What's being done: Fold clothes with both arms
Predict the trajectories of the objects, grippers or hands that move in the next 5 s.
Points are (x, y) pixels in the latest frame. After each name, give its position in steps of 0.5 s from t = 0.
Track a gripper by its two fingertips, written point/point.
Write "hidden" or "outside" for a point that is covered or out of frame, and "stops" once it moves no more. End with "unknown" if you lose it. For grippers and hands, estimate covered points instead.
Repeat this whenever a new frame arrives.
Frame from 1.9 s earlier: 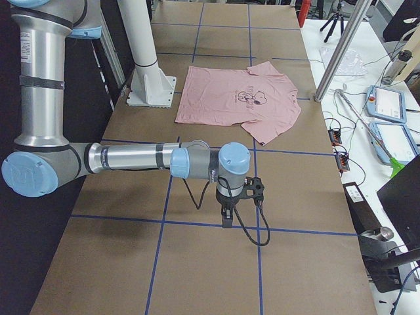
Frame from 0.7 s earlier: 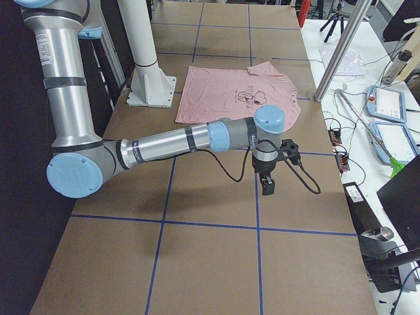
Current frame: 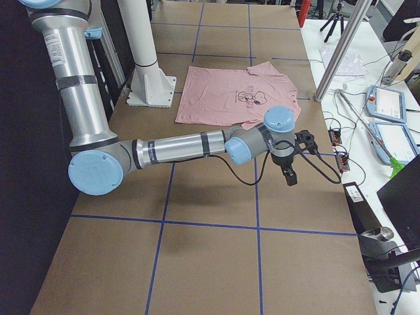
robot's left gripper: outside outside/(263, 5) stops
robot's right gripper: (281, 163)/(290, 182) (280, 132)/(284, 148) (272, 131)/(273, 143) (268, 135)/(268, 144) (264, 137)/(264, 145) (263, 139)/(264, 147) (265, 138)/(265, 138) (264, 127)/(264, 127) (267, 110)/(267, 110) (272, 101)/(272, 101) (271, 98)/(271, 100)

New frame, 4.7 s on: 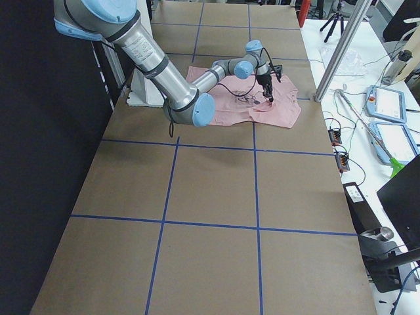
robot's left gripper: (269, 1)/(261, 7) (269, 2)/(261, 7) (268, 9)/(262, 14) (268, 30)/(266, 33) (268, 50)/(268, 54) (267, 60)/(268, 64) (267, 62)/(268, 65) (268, 63)/(268, 63) (269, 60)/(269, 60) (265, 62)/(265, 62) (268, 71)/(268, 71)
robot's right gripper: (272, 101)/(272, 101) (272, 94)/(271, 99) (280, 89)/(280, 99) (292, 102)/(296, 115) (293, 116)/(299, 130) stops

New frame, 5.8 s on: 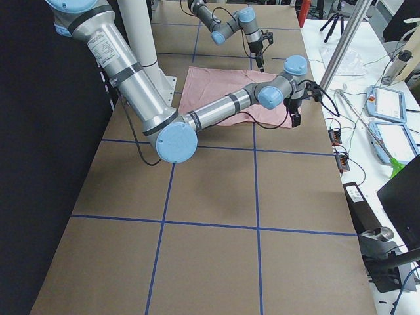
robot's left gripper: (261, 65)/(261, 71) (245, 60)/(243, 65) (219, 60)/(217, 64) (198, 63)/(198, 68) (191, 65)/(191, 69) (190, 66)/(191, 69) stops
robot's right gripper: (286, 109)/(291, 124) (252, 95)/(252, 109) (213, 90)/(208, 102) (193, 96)/(187, 108) (188, 99)/(182, 110) (188, 99)/(182, 110) (188, 99)/(182, 110) (188, 99)/(183, 111) (186, 107)/(180, 117) (180, 116)/(176, 120) (178, 119)/(174, 124)

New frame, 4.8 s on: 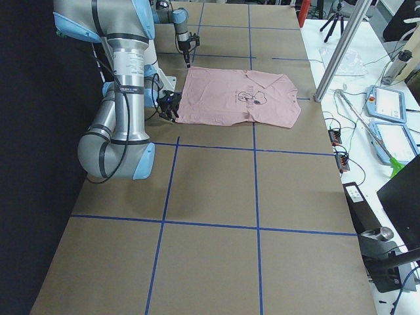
pink T-shirt: (238, 97) (238, 97) (238, 97) (238, 97) (238, 97) (231, 93) (224, 89) (224, 92) (228, 93) (234, 93) (237, 94)
robot's left gripper: (189, 68)/(189, 69) (189, 69)/(189, 69) (189, 68)/(189, 68) (189, 69)/(189, 69) (189, 68)/(189, 68) (187, 62)/(187, 62) (176, 35)/(176, 35) (187, 36)/(187, 36) (215, 39)/(215, 39) (236, 39)/(236, 39) (247, 52)/(247, 52)
robot's right gripper: (178, 118)/(175, 122) (177, 120)/(174, 124) (177, 120)/(174, 124) (177, 121)/(174, 124) (177, 121)/(177, 121) (180, 111)/(180, 111) (171, 86)/(171, 86) (183, 83)/(183, 83) (217, 87)/(217, 87) (239, 91)/(239, 91) (259, 106)/(259, 106)

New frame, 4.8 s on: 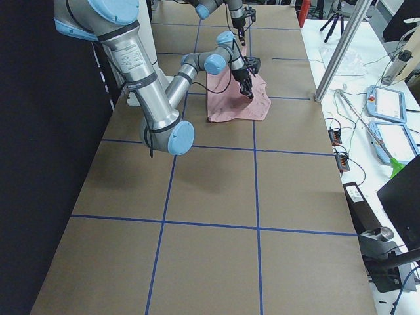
robot's left gripper: (244, 46)/(244, 46) (251, 58)/(251, 58) (256, 54)/(255, 58) (246, 44)/(243, 51) (223, 51)/(222, 57) (210, 63)/(210, 68) (208, 66)/(208, 71) (208, 68)/(208, 71) (208, 69)/(208, 71) (209, 70)/(209, 70) (217, 65)/(217, 65)
robot's right gripper: (251, 98)/(251, 98) (268, 117)/(268, 117) (273, 113)/(272, 119) (270, 107)/(270, 118) stops

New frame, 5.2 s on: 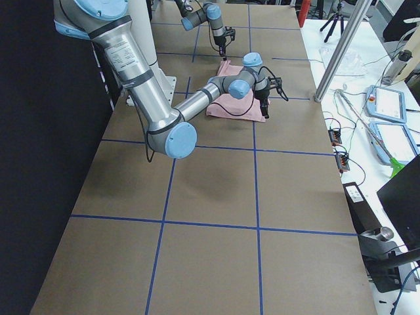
pink T-shirt: (238, 93) (248, 85) (256, 80) (261, 80) (264, 79) (264, 79) (264, 79) (264, 79) (263, 80) (261, 83) (258, 85)
robot's left gripper: (225, 61)/(225, 61) (252, 56)/(252, 56) (279, 53)/(279, 53) (281, 50)/(281, 52) (279, 46)/(276, 54) stops
robot's right gripper: (267, 106)/(267, 118) (266, 106)/(266, 118) (265, 106)/(265, 118) (263, 103)/(261, 115) (260, 91)/(257, 102) (253, 88)/(251, 96) (246, 92)/(244, 99) (245, 94)/(243, 100) (245, 96)/(244, 100) (244, 98)/(244, 98) (243, 99)/(243, 100)

